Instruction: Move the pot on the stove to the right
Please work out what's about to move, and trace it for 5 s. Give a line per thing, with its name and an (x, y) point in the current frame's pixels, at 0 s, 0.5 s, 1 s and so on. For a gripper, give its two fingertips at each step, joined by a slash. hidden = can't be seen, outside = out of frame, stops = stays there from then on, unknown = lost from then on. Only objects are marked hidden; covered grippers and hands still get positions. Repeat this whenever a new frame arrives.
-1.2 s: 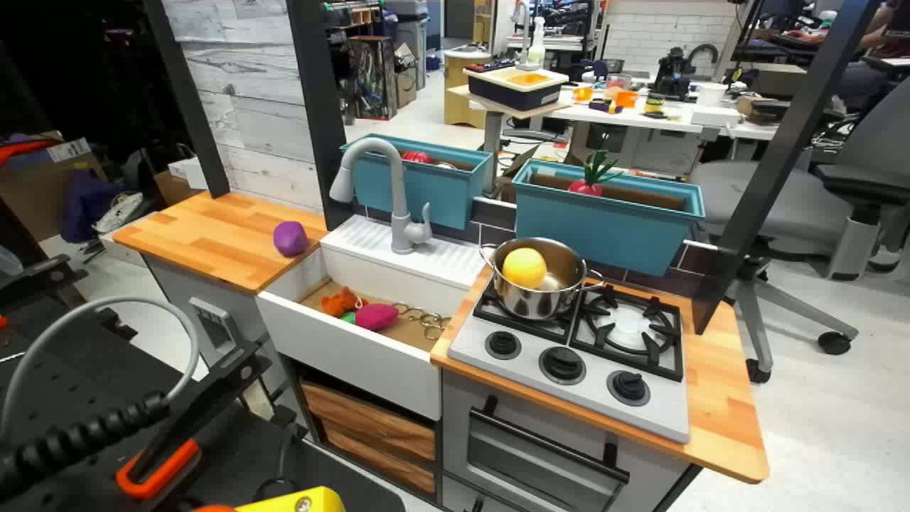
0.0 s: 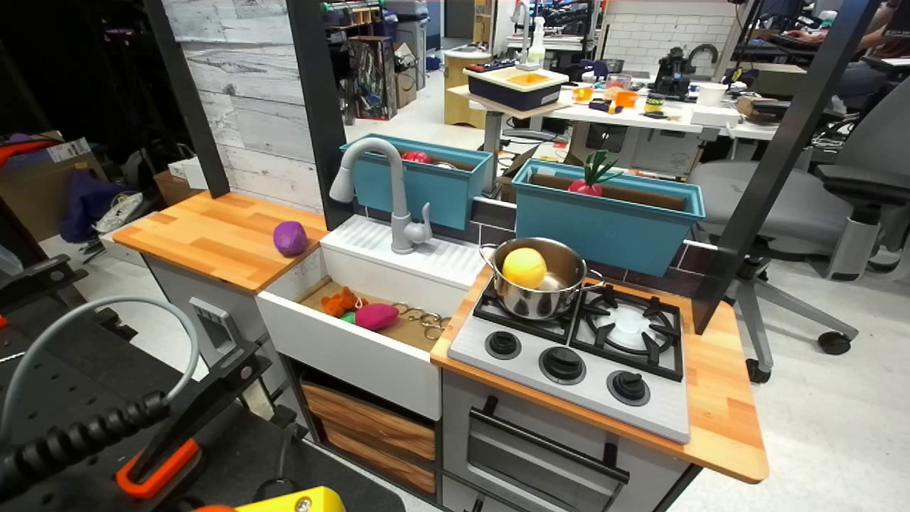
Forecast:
gripper: outside outside outside outside (291, 7)/(229, 5) (414, 107)/(355, 94) (477, 195)/(423, 176) (521, 239)/(471, 219) (530, 255)/(483, 237) (521, 265)/(475, 250) (508, 273)/(462, 260)

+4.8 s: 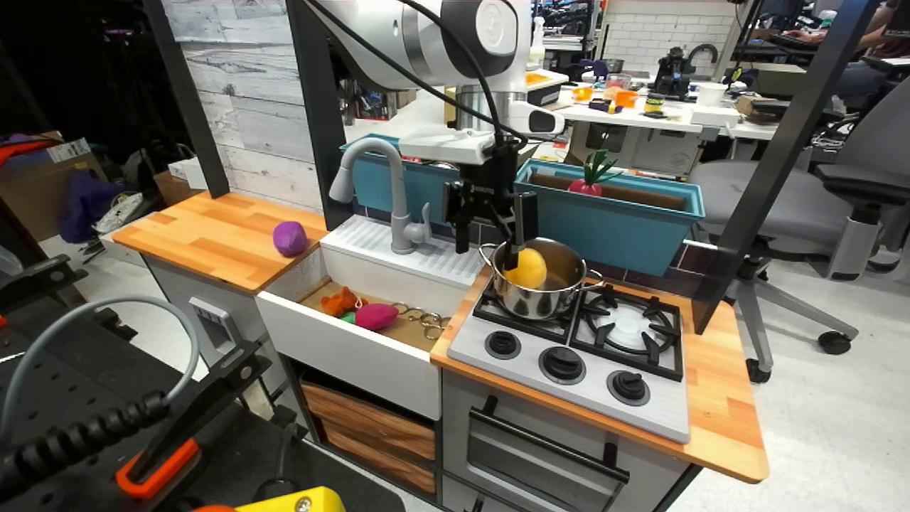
steel pot: (537, 279) (537, 279) (544, 280) (560, 281) (586, 293) (606, 303) (600, 299) (601, 306) (593, 303) stops
yellow toy lemon: (525, 267) (525, 267) (531, 271) (540, 279) (560, 291) (577, 300) (571, 296) (574, 305) (567, 303) stops
gripper: (510, 269)/(464, 255) (514, 280)/(466, 271) (512, 292)/(487, 289) (518, 280)/(515, 279) (556, 266)/(552, 265) (557, 289)/(554, 287) (566, 273)/(564, 271) (565, 289)/(562, 287) (560, 283)/(553, 277) (568, 269)/(538, 250) (556, 255)/(514, 236)

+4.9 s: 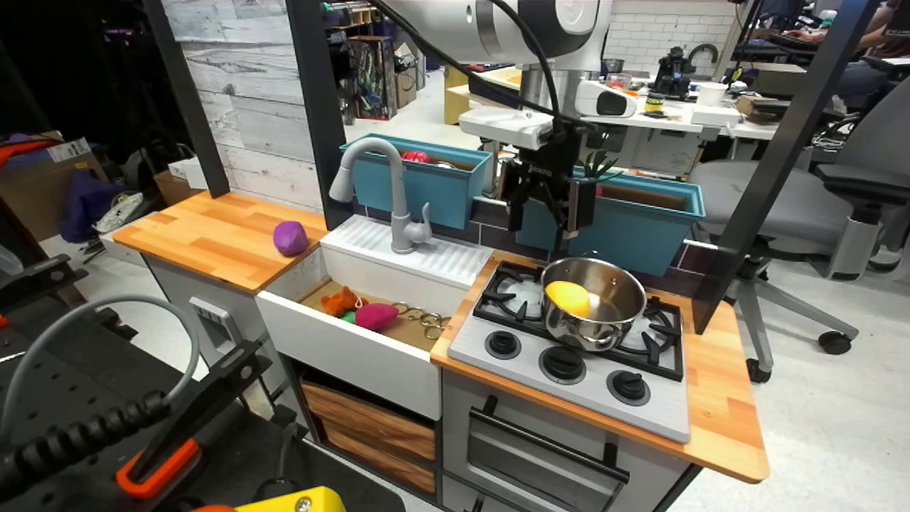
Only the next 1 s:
gripper: (559, 255)/(517, 235) (537, 262)/(492, 246) (494, 264)/(452, 248)

